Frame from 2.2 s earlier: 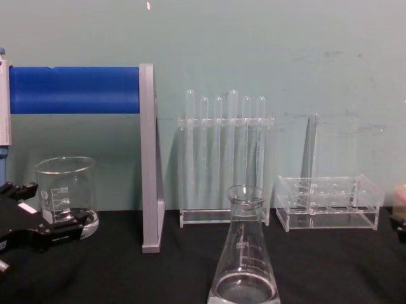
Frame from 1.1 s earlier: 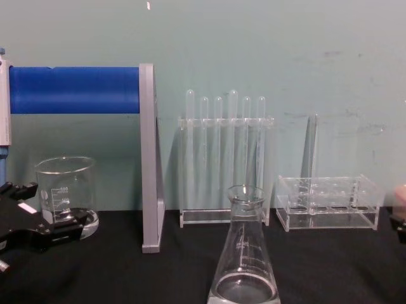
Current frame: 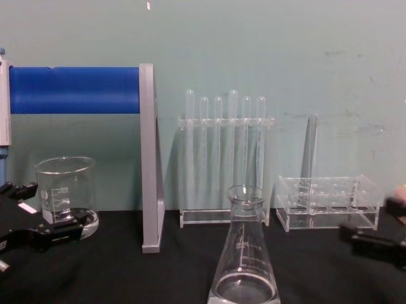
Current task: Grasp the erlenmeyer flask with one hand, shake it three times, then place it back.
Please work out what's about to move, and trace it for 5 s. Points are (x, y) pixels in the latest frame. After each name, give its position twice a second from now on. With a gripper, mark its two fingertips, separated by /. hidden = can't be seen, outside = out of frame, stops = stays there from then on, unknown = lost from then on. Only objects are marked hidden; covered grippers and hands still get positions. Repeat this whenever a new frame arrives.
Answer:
glass erlenmeyer flask: (245, 256) (245, 256) (245, 256) (245, 256) (245, 256) (245, 256) (245, 256) (248, 251) (262, 216) (276, 174) (267, 178)
robot's right gripper: (345, 226)/(389, 201) (292, 233)/(334, 211) (253, 241)/(293, 213) (234, 223)/(274, 198) (219, 217)/(260, 193) (214, 218)/(255, 194) (218, 215)/(250, 197) (226, 211)/(244, 200) (246, 164)/(265, 156) (263, 112)/(285, 105) (268, 108)/(291, 102)

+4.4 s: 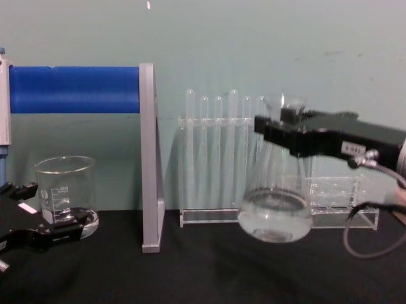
glass erlenmeyer flask: (278, 174) (269, 177) (260, 180) (245, 186) (219, 196) (193, 205) (212, 199) (242, 189) (272, 179) (263, 176) (245, 175)
robot's right gripper: (260, 119)/(282, 113) (268, 107)/(290, 101) (264, 114)/(286, 107) (203, 136)/(226, 127) (122, 152)/(150, 140) (139, 150)/(166, 140) (256, 132)/(278, 124) (325, 121)/(347, 114) (280, 122)/(302, 115) (190, 125)/(215, 118) (159, 126)/(185, 119)

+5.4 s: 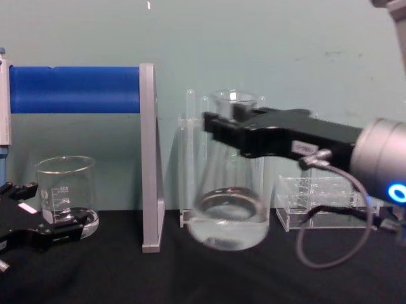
glass erlenmeyer flask: (230, 175) (313, 151) (363, 148) (347, 152) (272, 164) (213, 183) (206, 188) (271, 167) (347, 152) (361, 152) (316, 160)
robot's right gripper: (207, 117)/(231, 111) (297, 99)/(320, 94) (349, 97)/(372, 93) (341, 101)/(364, 97) (253, 107)/(276, 102) (182, 126)/(206, 118) (170, 131)/(195, 122) (247, 111)/(270, 104) (341, 100)/(364, 95) (362, 100)/(385, 95) (303, 109)/(326, 103)

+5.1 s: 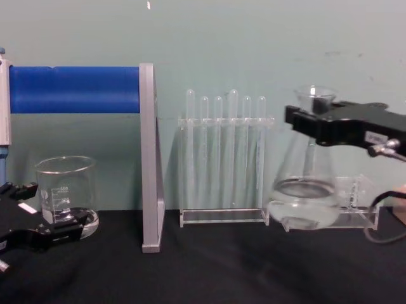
glass erlenmeyer flask: (307, 161) (273, 172) (272, 187) (269, 213) (267, 237) (266, 249) (266, 254) stops
robot's right gripper: (291, 110)/(313, 104) (254, 117)/(277, 110) (253, 132)/(275, 126) (251, 161)/(272, 153) (248, 186)/(269, 179) (247, 201)/(268, 193) (247, 207)/(268, 200) (246, 209)/(267, 201) (240, 210)/(272, 198) (233, 213)/(280, 196) (239, 221)/(285, 201)

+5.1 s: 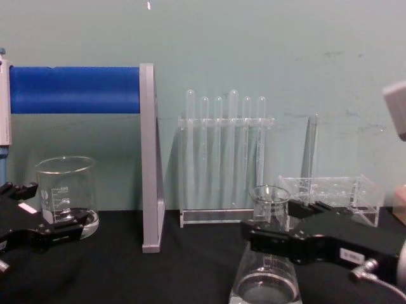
robot's right gripper: (244, 225)/(290, 204) (295, 237)/(340, 214) (349, 203)/(398, 187) (359, 203)/outside stops

